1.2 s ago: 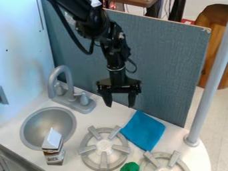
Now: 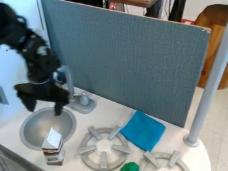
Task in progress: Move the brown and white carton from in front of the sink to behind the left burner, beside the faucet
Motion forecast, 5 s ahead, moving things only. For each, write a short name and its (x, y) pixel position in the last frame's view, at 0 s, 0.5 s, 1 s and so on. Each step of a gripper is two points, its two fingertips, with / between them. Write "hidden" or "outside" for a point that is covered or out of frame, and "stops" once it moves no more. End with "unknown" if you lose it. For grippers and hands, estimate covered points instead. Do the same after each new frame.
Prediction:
brown and white carton: (54, 148) (54, 148) (54, 148) (54, 148) (54, 149) (54, 153) (67, 132) (79, 122) (91, 111) (101, 103) (104, 107)
robot gripper: (32, 111)/(58, 115) (31, 126)/(55, 129) (32, 136)/(56, 139) (37, 141)/(59, 144) (42, 146)/(62, 149) (41, 149)/(62, 152) (52, 128)/(74, 130) (66, 118)/(86, 119) (80, 108)/(98, 108) (92, 101)/(108, 100) (94, 106)/(113, 106)

